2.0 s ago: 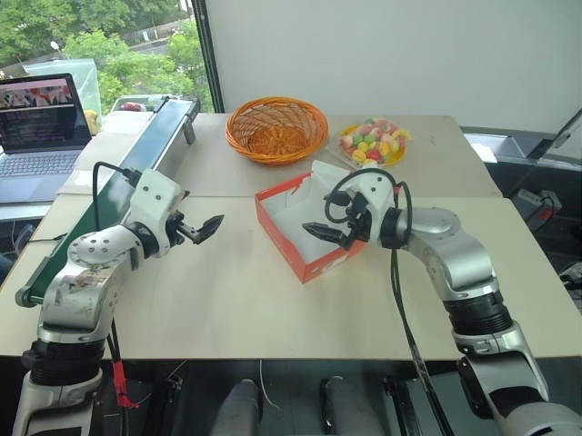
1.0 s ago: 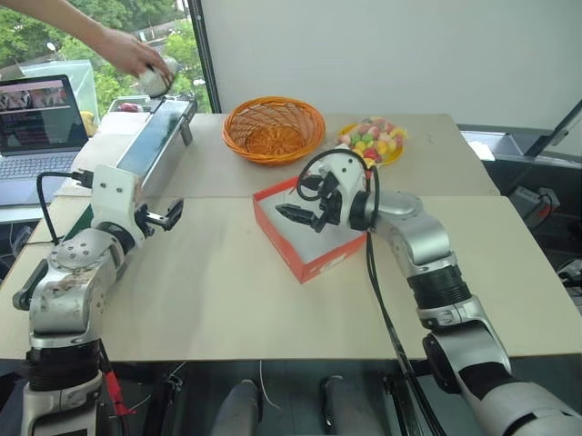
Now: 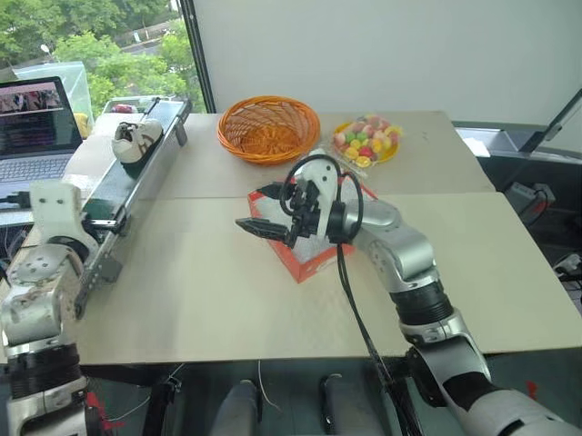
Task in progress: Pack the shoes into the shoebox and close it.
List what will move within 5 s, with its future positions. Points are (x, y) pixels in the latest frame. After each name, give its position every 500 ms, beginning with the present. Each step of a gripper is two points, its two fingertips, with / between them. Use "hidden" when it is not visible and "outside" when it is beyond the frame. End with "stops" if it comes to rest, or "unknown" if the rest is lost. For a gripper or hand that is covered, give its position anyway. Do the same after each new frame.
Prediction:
white sneaker with brown stripes: (137, 141) (121, 166) (96, 201) (124, 220) (163, 236) (224, 206) (243, 167) (277, 144) (294, 138) (291, 146) (306, 190)
left gripper: (124, 205)/(89, 202) (100, 210)/(56, 211) (86, 234)/(46, 237) (115, 247)/(84, 246) (153, 258)/(134, 252) (213, 223)/(196, 219) (227, 188)/(209, 184) (261, 163)/(241, 161) (278, 161)/(257, 159) (260, 193)/(232, 184) (254, 194)/(225, 187)
right gripper: (236, 222)/(256, 190) (230, 233)/(250, 199) (235, 232)/(255, 199) (231, 231)/(251, 198) (226, 231)/(246, 197) (252, 172)/(274, 158) (288, 134)/(303, 127) (292, 117)/(305, 115) (297, 114)/(307, 113) (296, 128)/(306, 125) (309, 184)/(318, 177)

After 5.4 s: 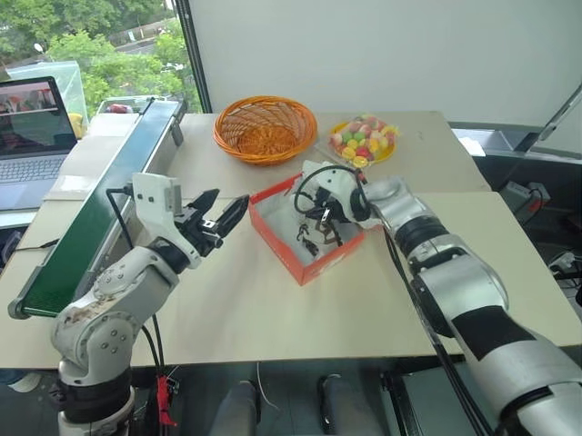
white sneaker with brown stripes: (318, 224) (322, 223) (331, 220) stops
white sneaker with brown stripes: hidden hidden hidden hidden hidden hidden hidden (159, 104) (146, 126) (129, 151) (112, 180)
left gripper: (249, 194)/(219, 189) (252, 201)/(221, 196) (251, 199)/(220, 195) (249, 196)/(217, 192) (225, 196)/(189, 190) (147, 201)/(97, 197) (129, 204)/(81, 203) (115, 208)/(69, 212) (106, 215)/(65, 220) (108, 205)/(68, 206) (105, 199)/(65, 199)
right gripper: (320, 228)/(327, 218) (323, 227)/(330, 217) (330, 225)/(338, 216) (309, 211)/(336, 207) (276, 185)/(297, 161) (280, 192)/(297, 163) (264, 202)/(284, 174) (249, 209)/(272, 182) (242, 212)/(266, 185) stops

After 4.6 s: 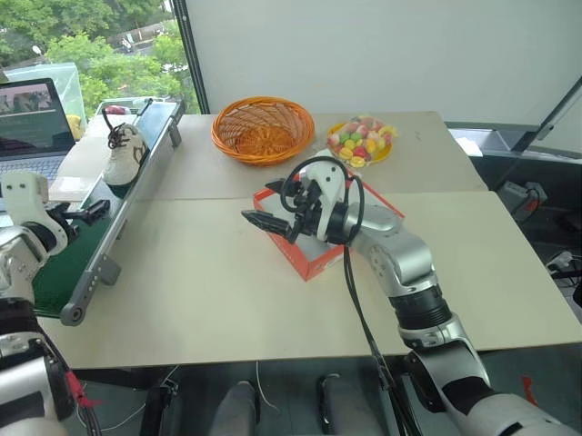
white sneaker with brown stripes: (125, 156) (109, 186) (86, 224) (109, 217) (216, 176) (259, 167) (251, 159) (269, 159) (281, 174) (294, 188) (279, 164)
left gripper: (109, 203)/(69, 203) (104, 198)/(64, 198) (102, 220)/(69, 211) (122, 212)/(95, 206) (226, 171)/(204, 166) (268, 166)/(248, 162) (259, 153)/(238, 152) (277, 152)/(256, 152) (288, 168)/(267, 166) (299, 184)/(277, 181) (281, 165)/(260, 164)
right gripper: (241, 213)/(265, 184) (240, 212)/(264, 184) (240, 213)/(264, 184) (242, 207)/(266, 180) (245, 179)/(273, 161) (259, 159)/(284, 150) (274, 141)/(291, 139) (278, 133)/(294, 134) (288, 125)/(303, 124) (299, 117)/(311, 115) (298, 123)/(311, 120)

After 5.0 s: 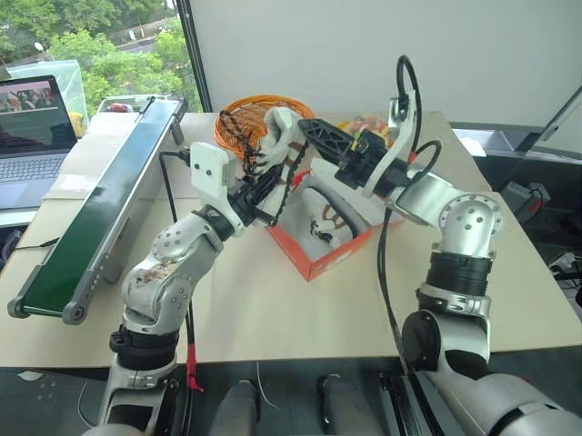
white sneaker with brown stripes: (279, 164) (285, 163) (285, 163) (282, 166) (279, 167) (304, 159) (317, 165) (310, 203) (305, 220) (302, 222) (301, 223)
left gripper: (281, 165)/(260, 164) (288, 163)/(266, 163) (292, 163)/(270, 162) (292, 164)/(270, 163) (300, 164)/(262, 162) (273, 170)/(241, 166) (257, 174)/(227, 168) (252, 178)/(222, 174) (254, 184)/(224, 179) (258, 191)/(228, 185) (259, 203)/(230, 194)
right gripper: (298, 123)/(311, 120) (295, 119)/(308, 117) (296, 126)/(308, 124) (295, 134)/(307, 132) (293, 140)/(305, 138) (316, 133)/(326, 130) (326, 140)/(337, 136) (313, 181)/(324, 174) (302, 202)/(313, 190) (300, 204)/(312, 189) (325, 209)/(337, 195)

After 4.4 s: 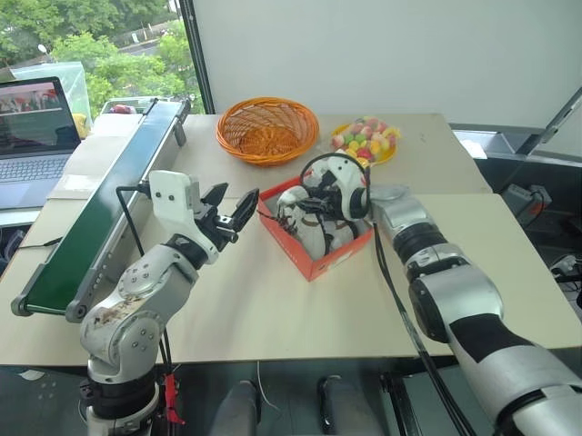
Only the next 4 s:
red shoebox with hinged lid: (319, 222) (320, 222) (322, 222) (323, 222) (319, 222) (318, 222) (313, 221) (303, 221) (294, 221)
left gripper: (258, 189)/(227, 183) (259, 200)/(230, 193) (260, 212)/(232, 202) (269, 225)/(244, 209) (280, 229)/(260, 203) (279, 227)/(260, 199) (278, 223)/(259, 197) stops
right gripper: (296, 203)/(306, 188) (320, 208)/(332, 194) (345, 212)/(358, 200) (382, 218)/(395, 211) (396, 248)/(405, 245) (390, 241)/(399, 236) (370, 228)/(379, 222) (340, 216)/(349, 210) (310, 203)/(320, 198)

